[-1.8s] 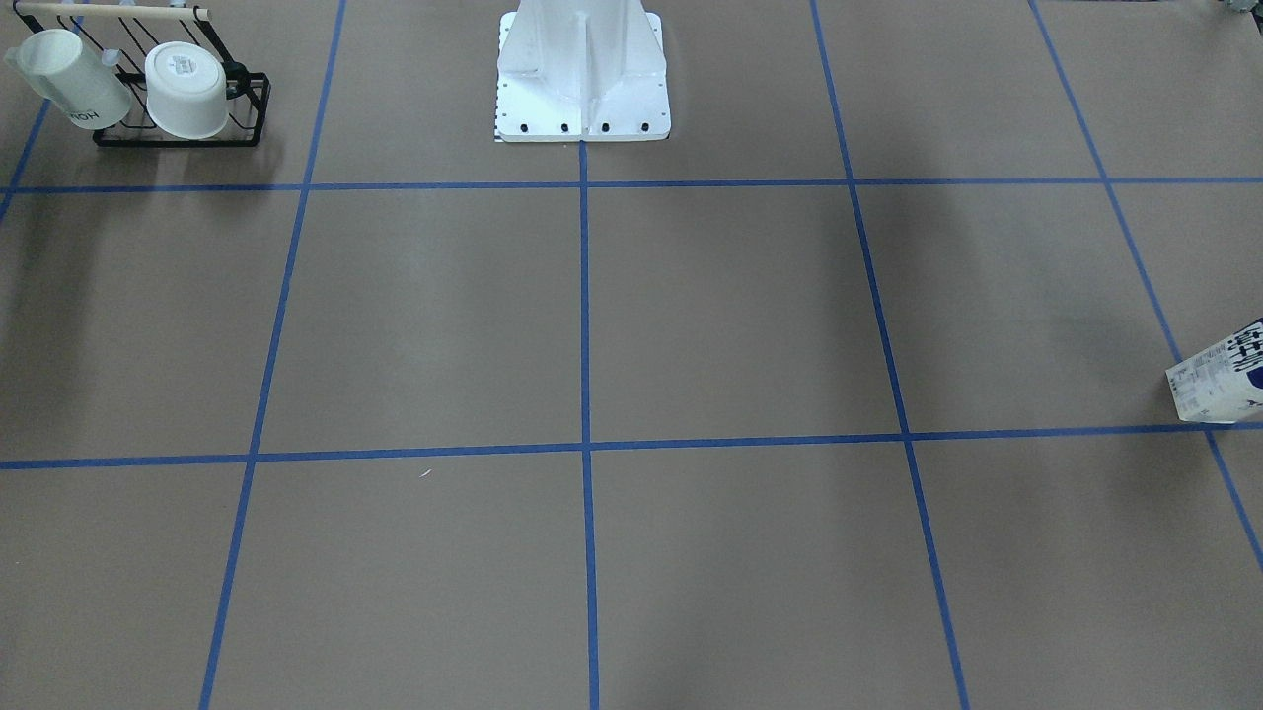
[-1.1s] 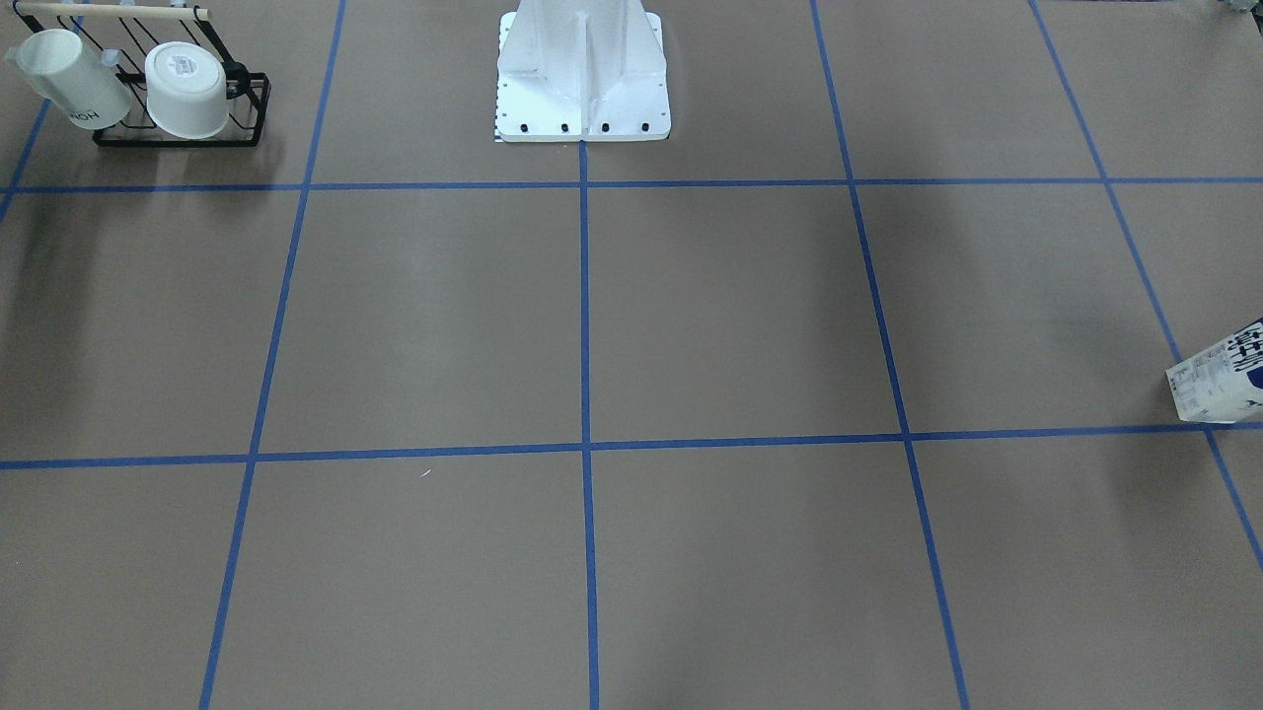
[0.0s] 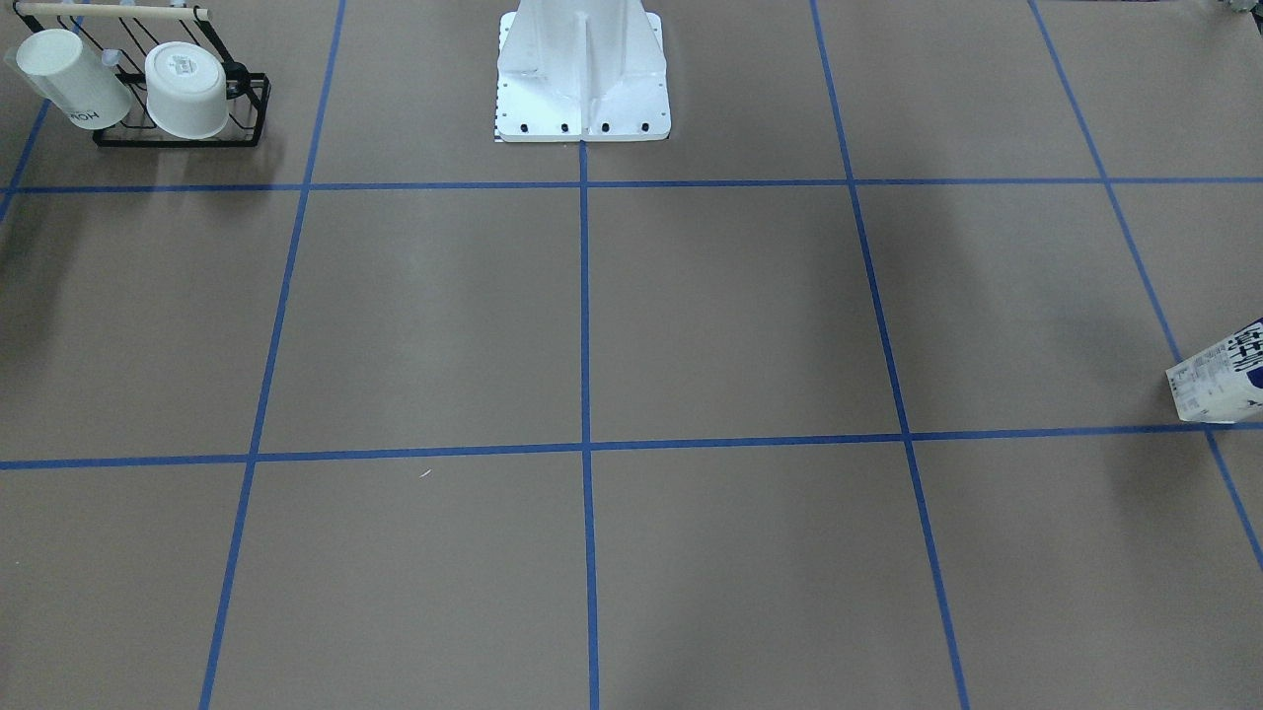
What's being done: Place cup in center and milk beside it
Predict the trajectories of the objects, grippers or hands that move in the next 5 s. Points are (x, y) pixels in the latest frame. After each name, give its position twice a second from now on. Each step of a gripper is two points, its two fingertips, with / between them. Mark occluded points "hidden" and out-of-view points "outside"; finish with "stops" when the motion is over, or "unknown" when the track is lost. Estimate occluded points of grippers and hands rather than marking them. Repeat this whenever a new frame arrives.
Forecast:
white mug with HOME lettering: hidden hidden hidden hidden (45, 422) (197, 405) (387, 356) (514, 287) (556, 280) (584, 284) (586, 284)
left gripper: outside outside outside outside (49, 387)/(20, 392) (213, 373)/(185, 380) (414, 327)/(391, 334) (541, 259)/(526, 265) (586, 255)/(571, 262) (615, 264)/(600, 271) (648, 256)/(584, 272)

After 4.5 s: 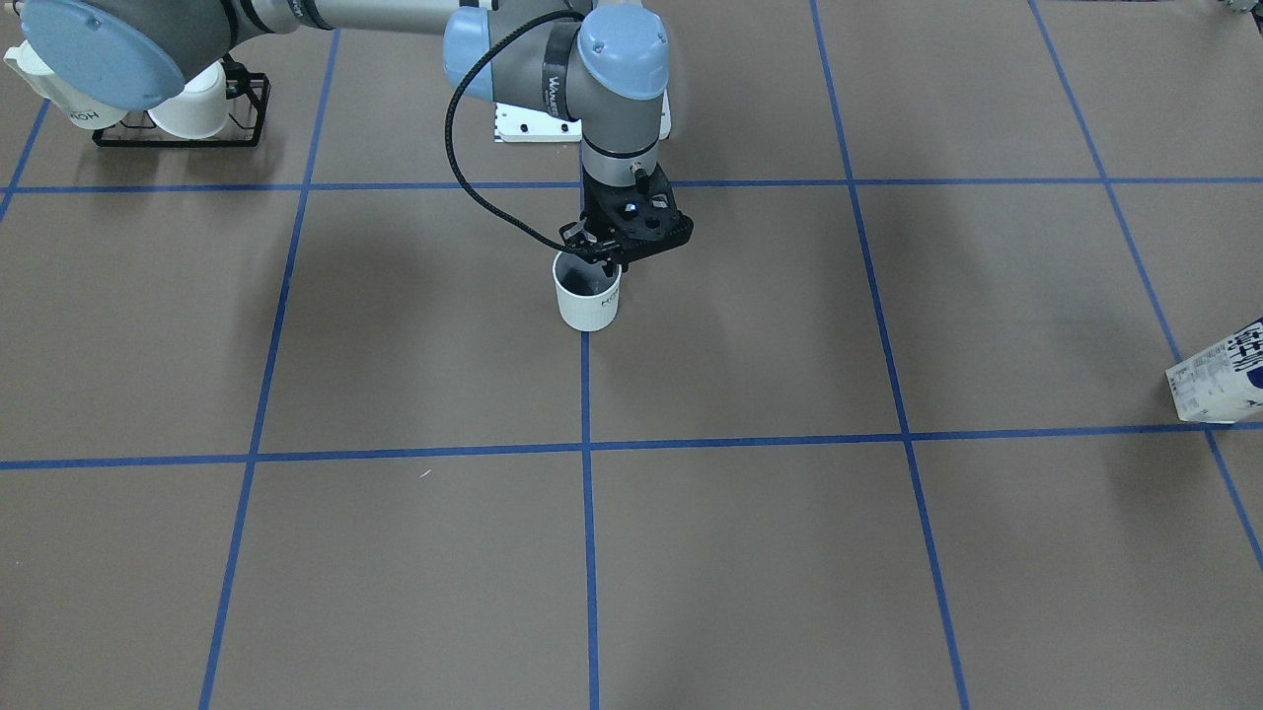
left gripper: (618, 264)/(602, 272) (650, 255)/(582, 272) outside outside outside outside outside outside outside outside outside

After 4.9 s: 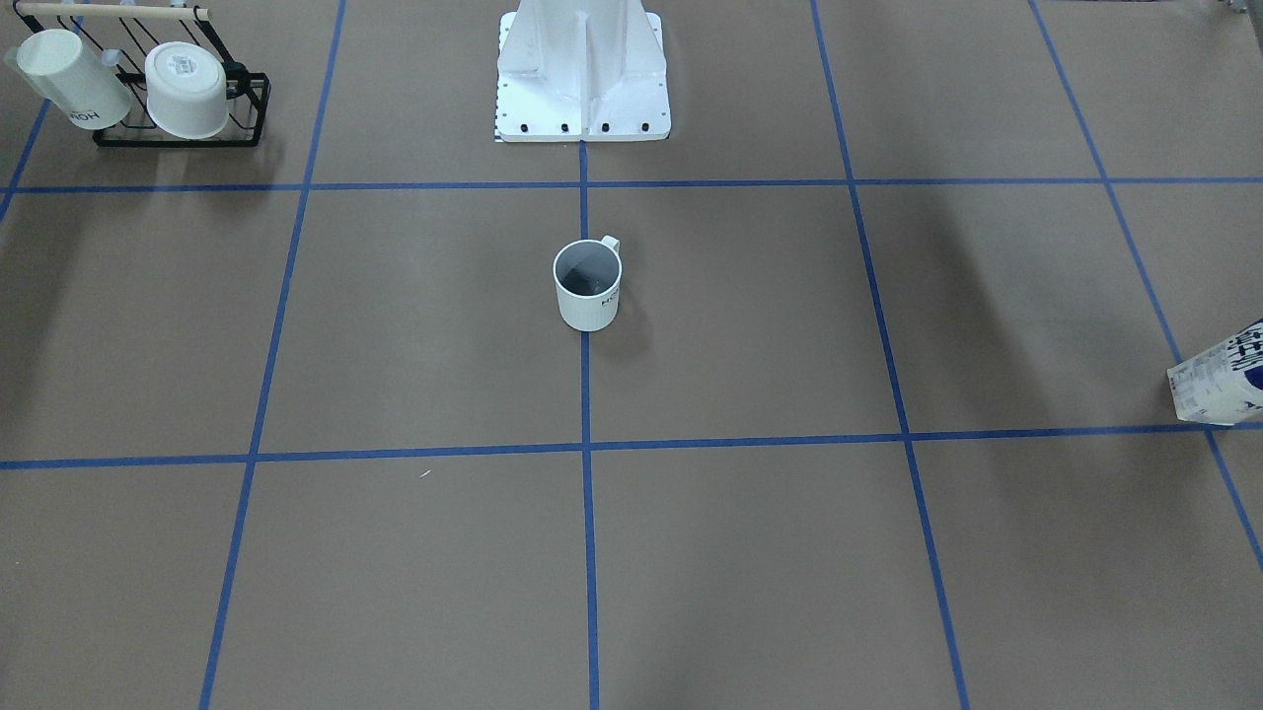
blue and white milk carton: (1243, 373) (1186, 359) (1128, 346) (1003, 322) (860, 295) (717, 268) (679, 261) (671, 260) stops
right gripper: outside outside (1147, 316)/(1206, 310) (1020, 295)/(1078, 289) (861, 269)/(918, 263) (703, 243)/(758, 237) (665, 231)/(729, 228) (664, 224)/(739, 224) (662, 217)/(748, 220) (800, 243)/(893, 248) outside

